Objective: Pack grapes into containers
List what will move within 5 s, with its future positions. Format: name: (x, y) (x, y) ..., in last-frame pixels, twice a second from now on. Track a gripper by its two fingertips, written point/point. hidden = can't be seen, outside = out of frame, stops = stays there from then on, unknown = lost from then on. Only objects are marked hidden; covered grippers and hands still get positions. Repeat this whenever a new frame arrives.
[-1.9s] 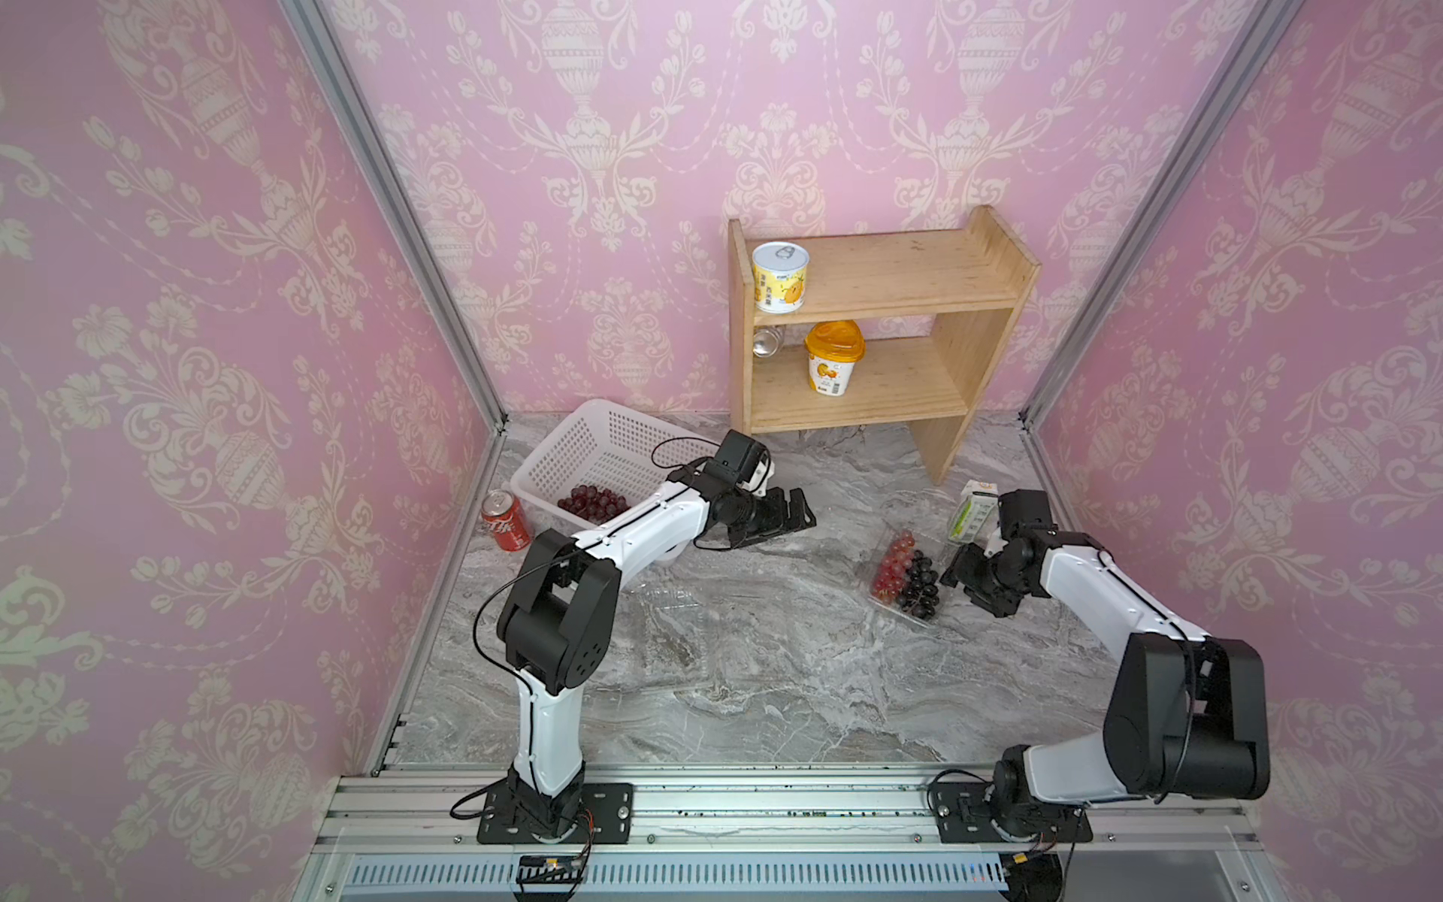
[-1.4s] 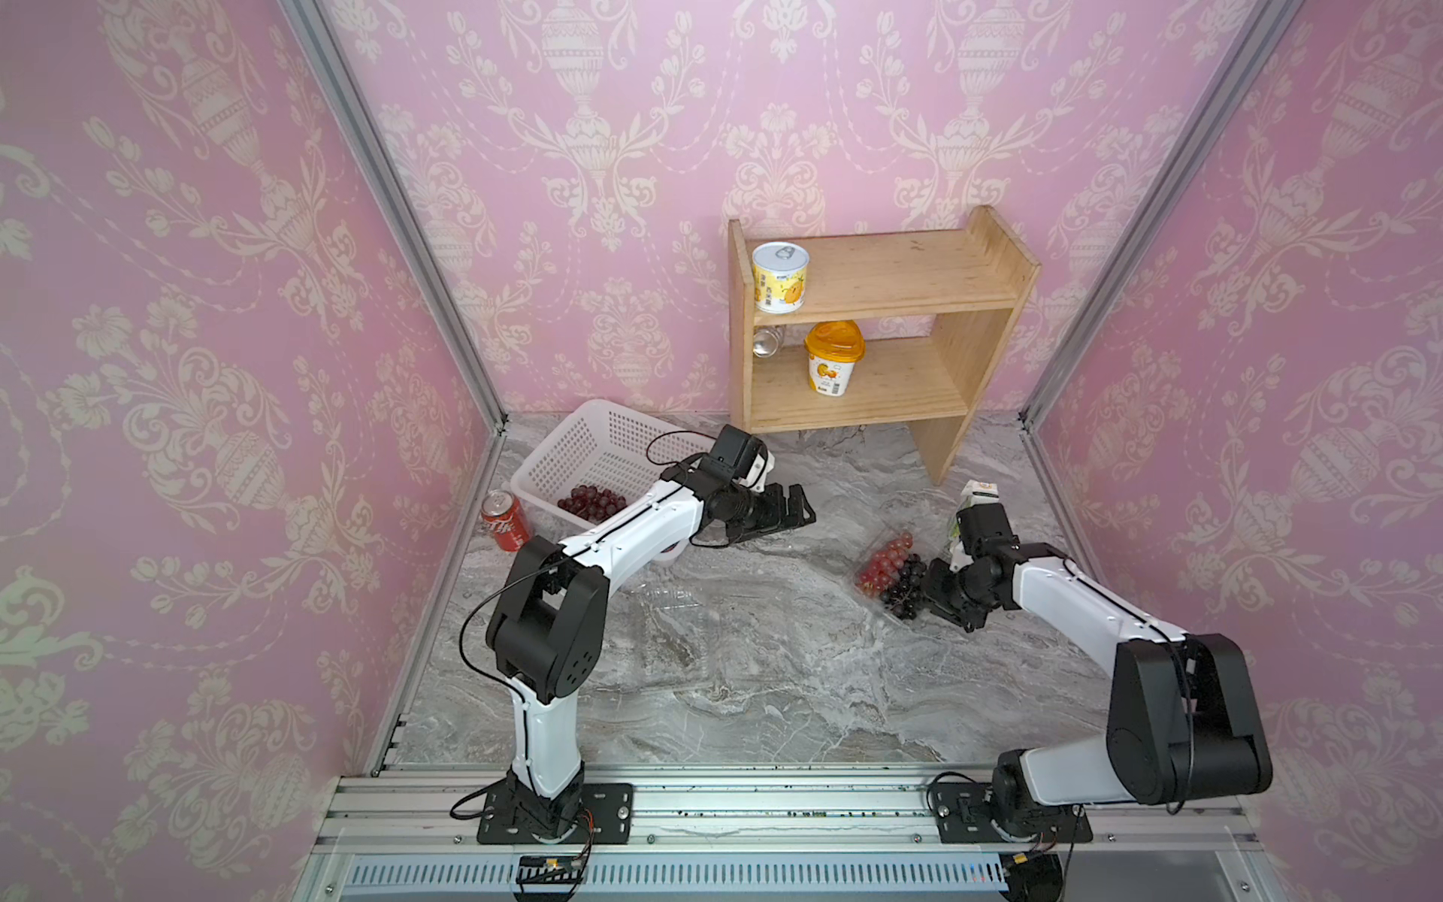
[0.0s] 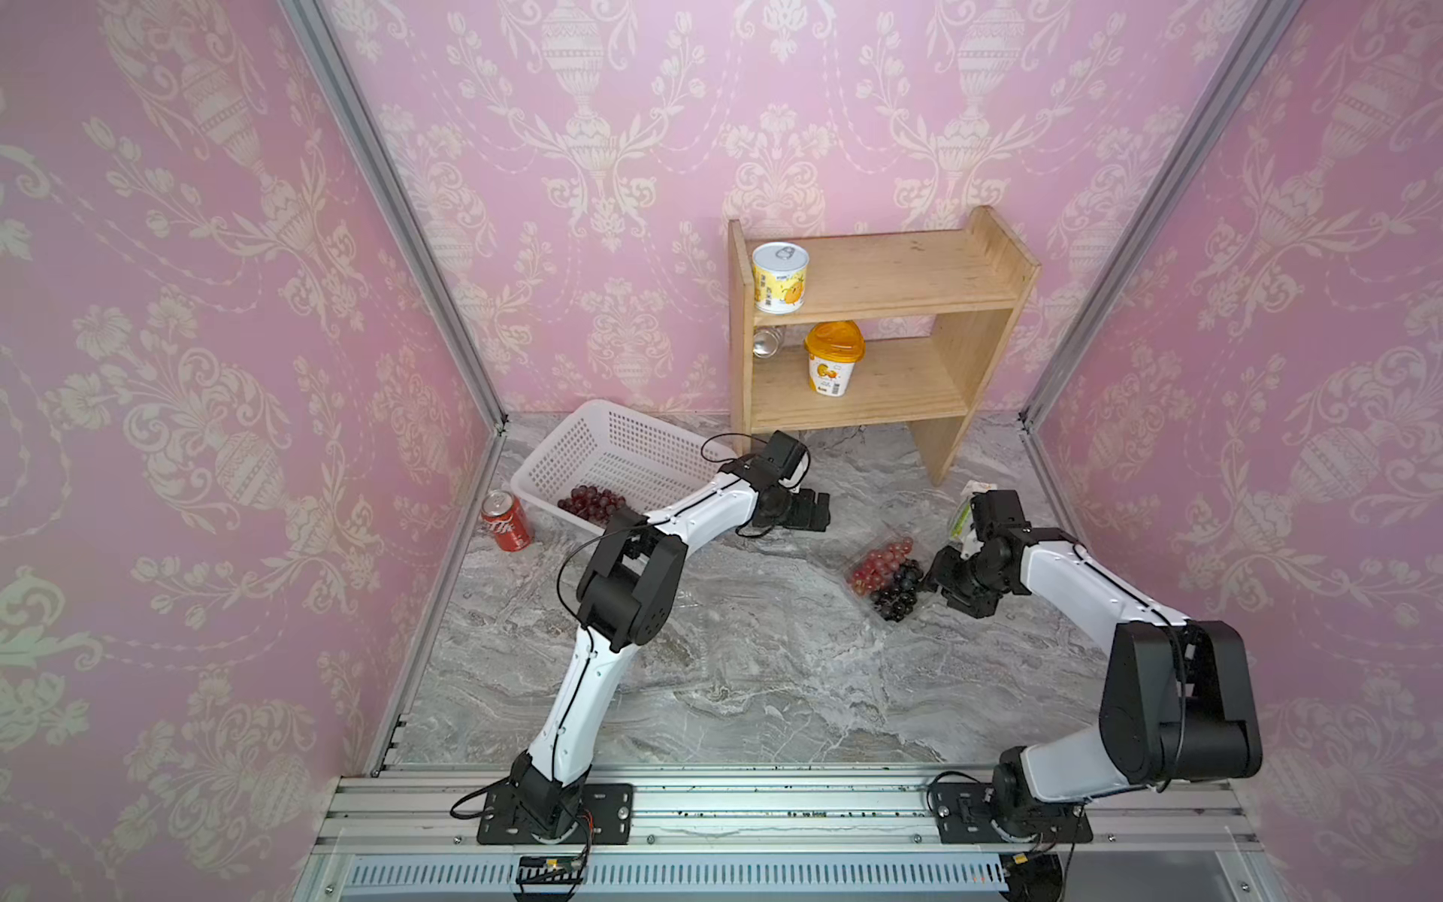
robot's left gripper: (783, 517)/(828, 520) (795, 514)/(838, 520) (809, 522)/(850, 527) (811, 511)/(854, 517) (826, 500)/(870, 507) (851, 501)/(895, 509) (864, 527)/(908, 532) (884, 529)/(927, 531) (907, 545)/(950, 545) (904, 562)/(947, 560) (894, 579)/(935, 576)
robot's right gripper: (921, 585)/(947, 602) (918, 581)/(942, 595) (912, 583)/(936, 596) (918, 587)/(943, 600) (913, 583)/(937, 597) (889, 581)/(914, 594) (907, 575)/(932, 592) (905, 589)/(929, 605) (898, 598)/(924, 616) (928, 587)/(962, 615) (961, 583)/(993, 617)

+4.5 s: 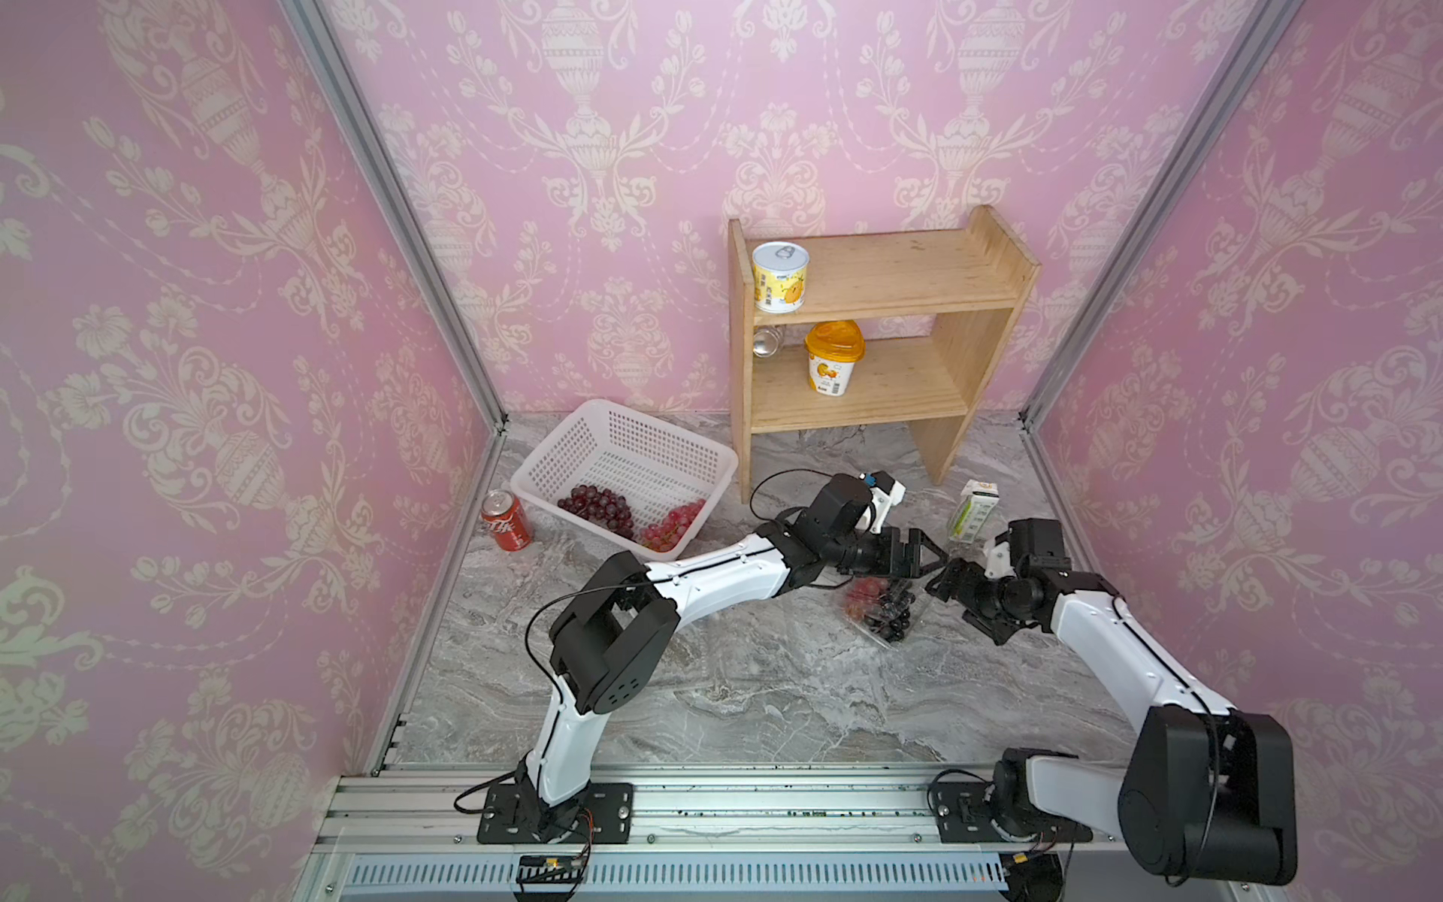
clear clamshell filled with grapes: (879, 604) (879, 607) (877, 609) (876, 610) (874, 611) (872, 611) (869, 612) (866, 613) (863, 613) (854, 608) (840, 598)
robot's left gripper: (904, 562)/(947, 560) (894, 579)/(935, 576) (892, 581)/(932, 578) (892, 581)/(932, 579) (891, 581)/(931, 579) (890, 580)/(931, 579) (887, 582)/(928, 581) (887, 581)/(928, 581) (887, 581)/(928, 580) (881, 579)/(922, 579) (860, 573)/(901, 573)
robot's right gripper: (928, 587)/(962, 615) (961, 583)/(993, 617) (951, 577)/(968, 601) (946, 571)/(956, 587) (938, 570)/(946, 581) (931, 569)/(936, 578) (926, 570)/(930, 577) (926, 569)/(929, 574) (925, 569)/(928, 573) (919, 577)/(923, 582) (905, 589)/(910, 596)

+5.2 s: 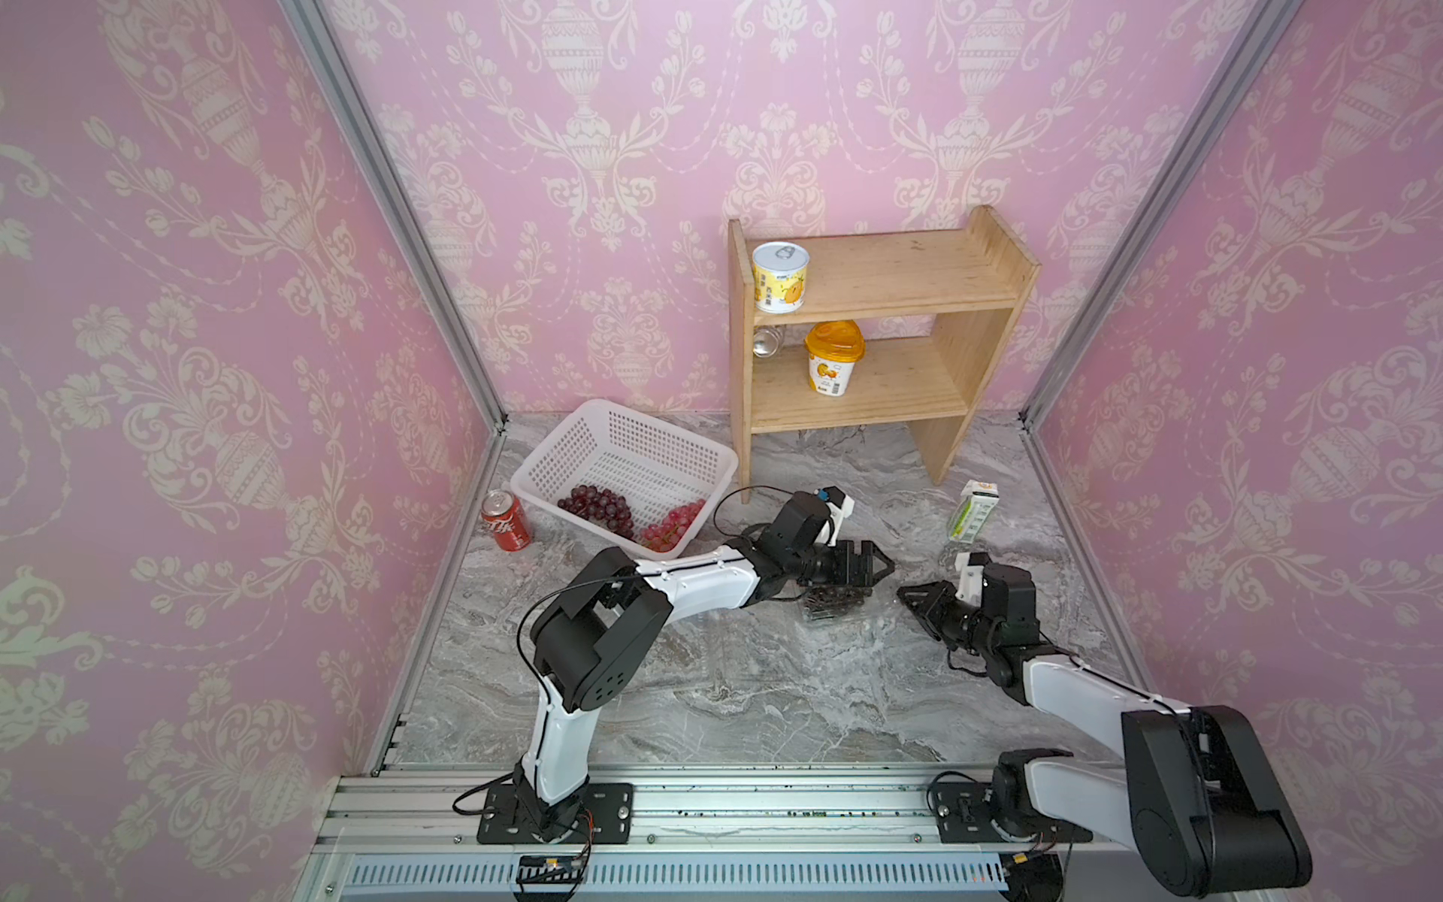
clear clamshell filled with grapes: (834, 593) (831, 590) (829, 587) (825, 584) (820, 580) (817, 579) (814, 577) (812, 571) (812, 571) (819, 571) (837, 565)
robot's left gripper: (851, 569)/(892, 568) (842, 562)/(883, 562) (838, 561)/(879, 560) (829, 557)/(870, 554) (828, 555)/(869, 553) (827, 555)/(867, 553) (821, 547)/(863, 546) (774, 516)/(820, 515) (731, 575)/(777, 561) (767, 570)/(810, 556) (799, 539)/(841, 526)
robot's right gripper: (898, 592)/(904, 600) (893, 605)/(900, 614) (886, 601)/(892, 607) (882, 595)/(887, 600) (877, 590)/(880, 593) (874, 587)/(876, 590) (879, 578)/(886, 584) (849, 552)/(878, 562) (828, 548)/(866, 558) (835, 548)/(875, 560) (862, 545)/(901, 561)

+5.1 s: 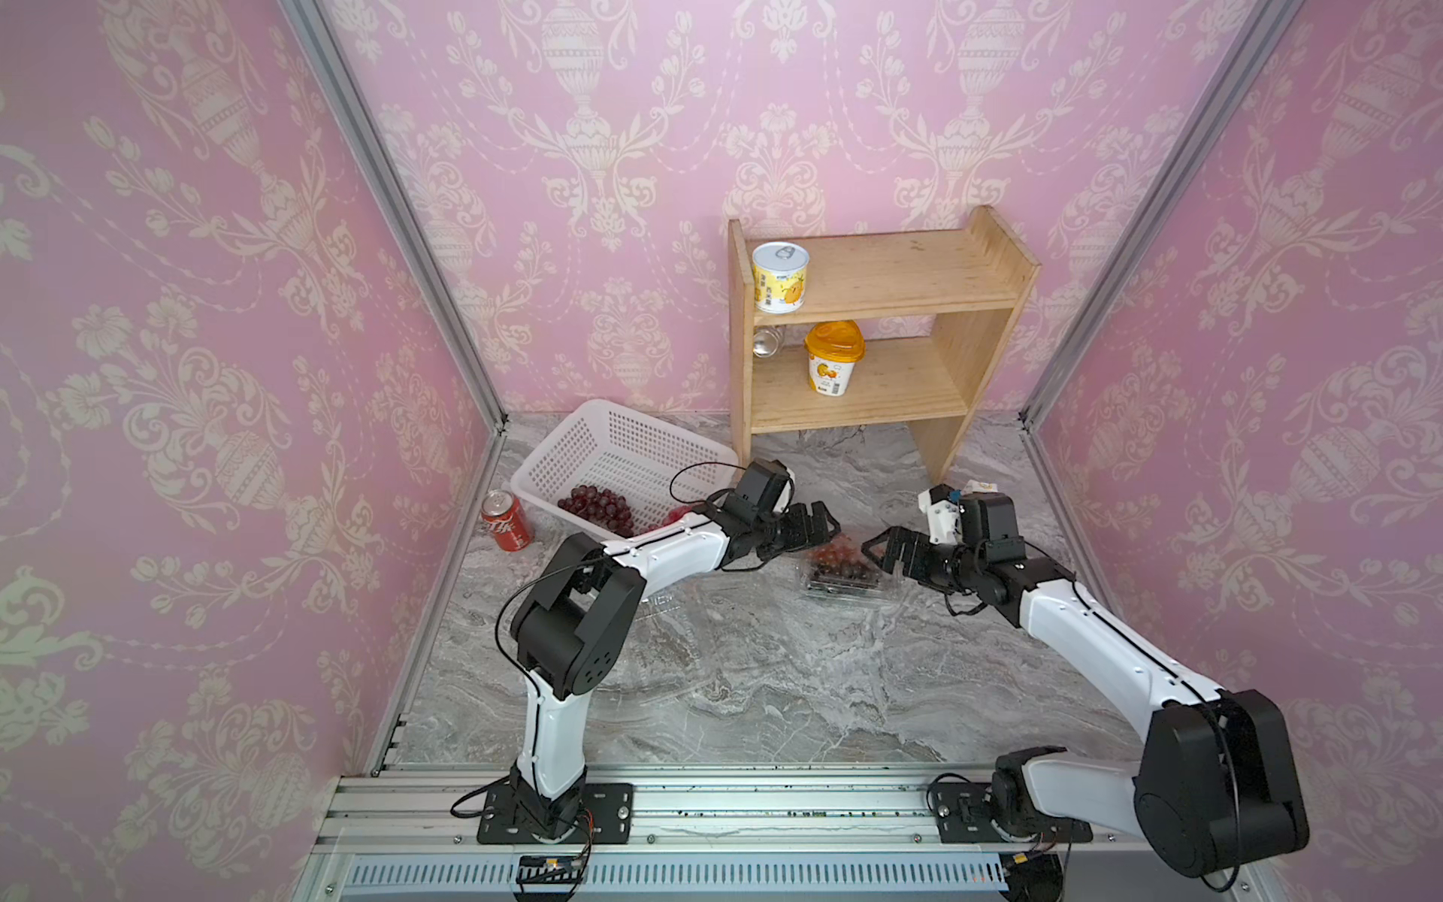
robot's left gripper: (795, 542)/(837, 529) (760, 575)/(795, 561) (783, 583)/(803, 572) (785, 596)/(802, 586) (791, 596)/(802, 589) (795, 591)/(804, 584) (799, 585)/(806, 580) stops
robot's right gripper: (863, 548)/(903, 564) (825, 544)/(866, 552) (820, 541)/(860, 551) (825, 528)/(866, 538) (834, 523)/(875, 534) (838, 525)/(879, 536) (825, 525)/(868, 530) stops

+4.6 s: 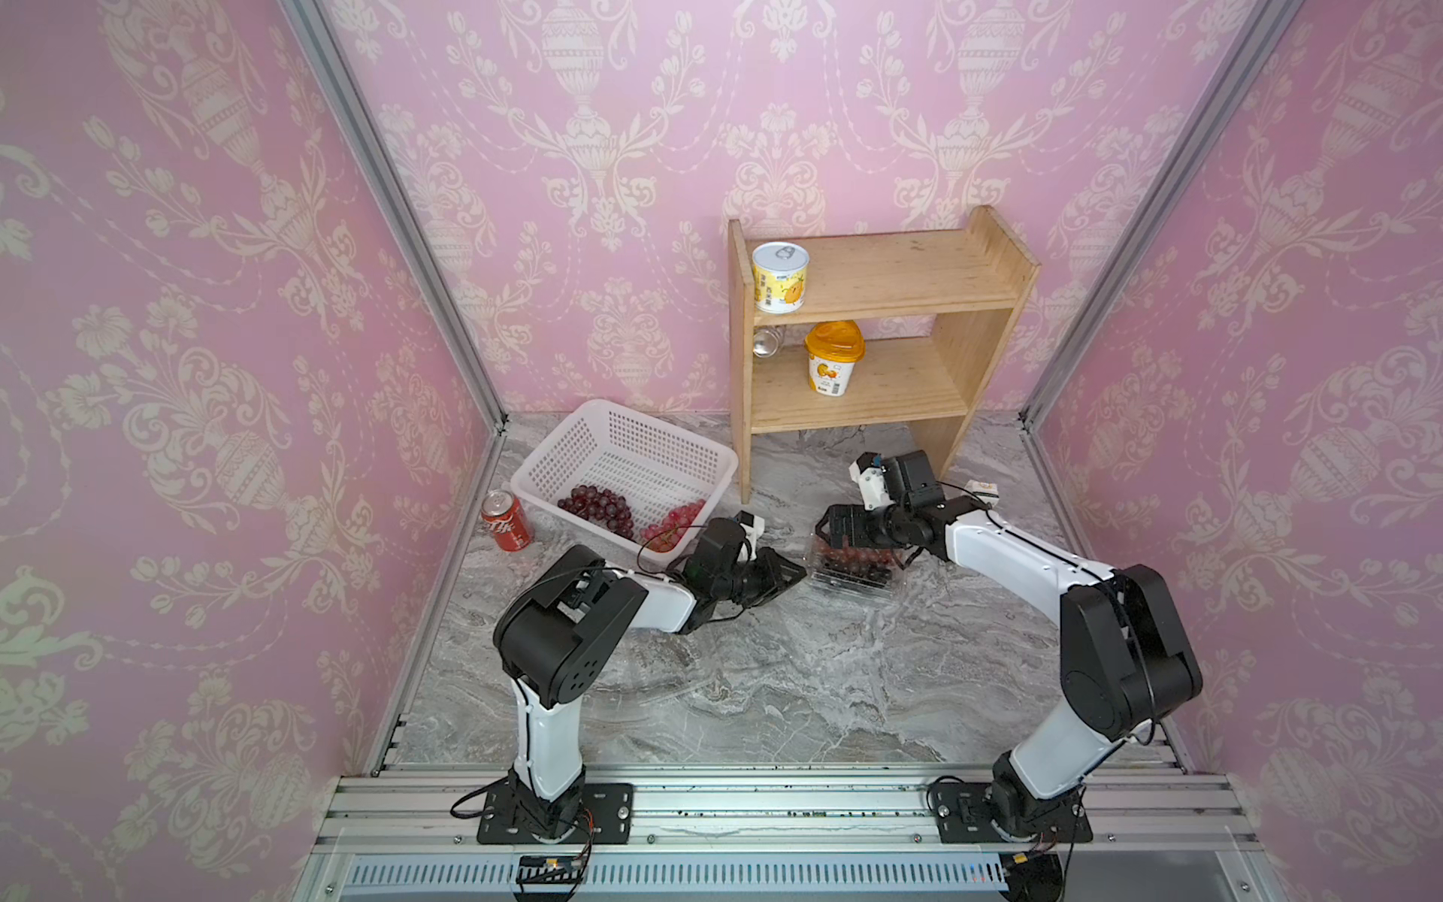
empty clear clamshell: (656, 586) (656, 586) (656, 586) (656, 586) (656, 586) (658, 588) (672, 598) (703, 611) (713, 609) stops
robot's left gripper: (800, 578)/(805, 574) (804, 575)/(806, 573) (808, 575)/(810, 573) (811, 575)/(813, 574) (762, 539)/(782, 530) (674, 591)/(729, 587) (692, 645)/(746, 645) (743, 623)/(788, 605) (744, 587)/(785, 565) (654, 518)/(701, 495) (637, 534)/(687, 515)
robot's right gripper: (817, 530)/(861, 530) (816, 529)/(859, 529) (816, 528)/(859, 529) (815, 529)/(858, 530) (825, 519)/(871, 521) (824, 550)/(872, 549) (834, 548)/(883, 551) (847, 543)/(895, 549) (826, 572)/(873, 577) (777, 639)/(830, 651) (729, 616)/(780, 638)

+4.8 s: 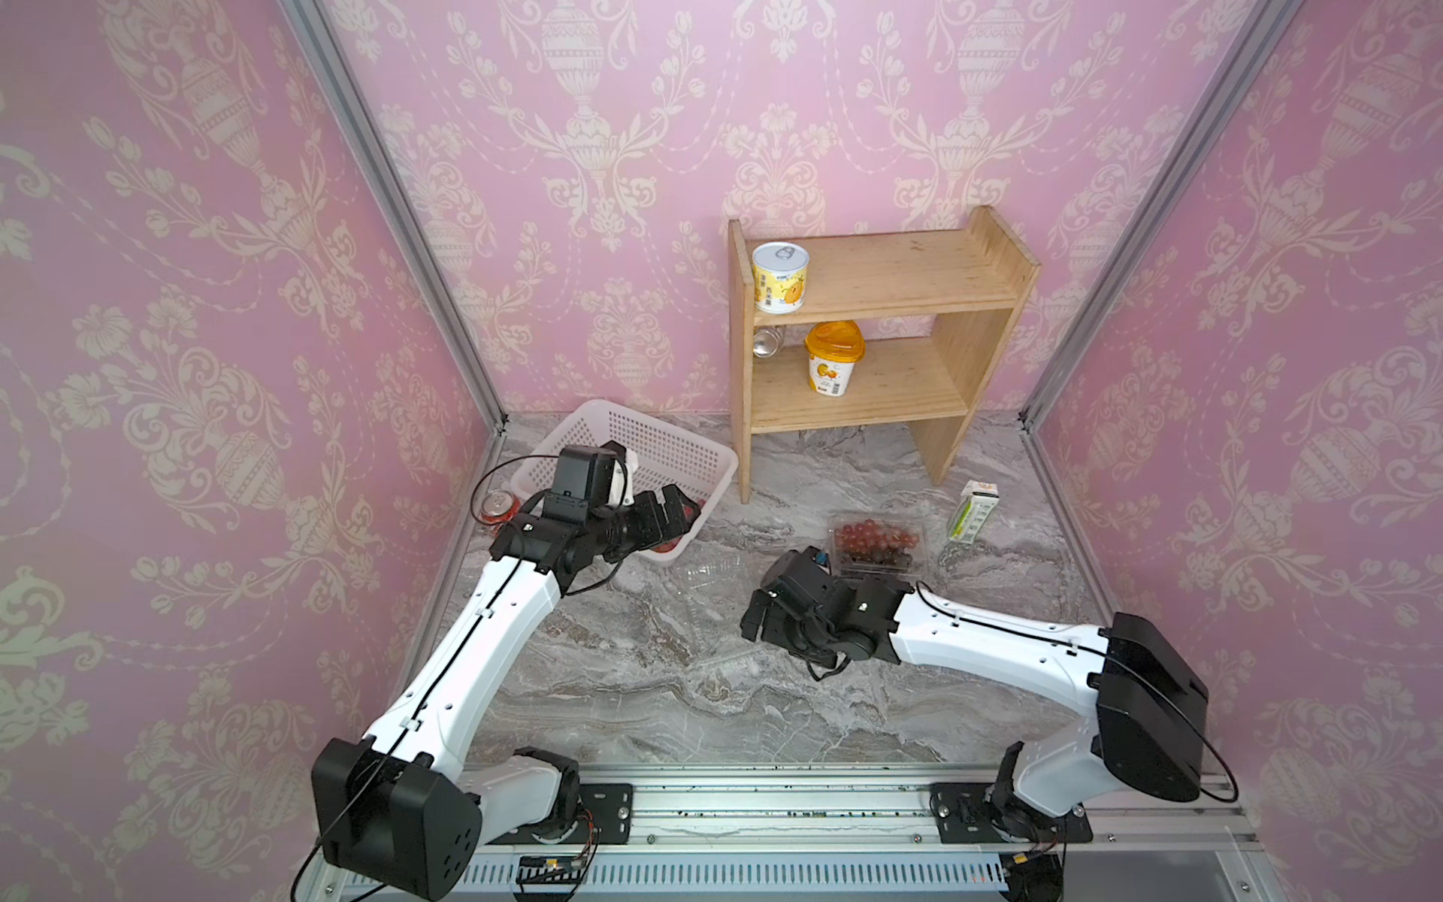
empty clear clamshell: (717, 611) (723, 614) (730, 616) (737, 618) stops
robot's left gripper: (650, 532)/(698, 511) (626, 546)/(674, 525) (627, 556)/(673, 534) (627, 558)/(672, 535) (621, 558)/(666, 534) (612, 533)/(657, 505) (589, 483)/(630, 451) (591, 494)/(630, 462) (565, 501)/(605, 474) (566, 492)/(600, 472) (578, 504)/(613, 486)
robot's right gripper: (743, 622)/(797, 642) (741, 633)/(793, 656) (742, 642)/(778, 660) (757, 639)/(770, 644) (789, 614)/(804, 617) (768, 593)/(804, 598) (740, 553)/(799, 547) (730, 519)/(786, 508) (732, 534)/(787, 523) stops

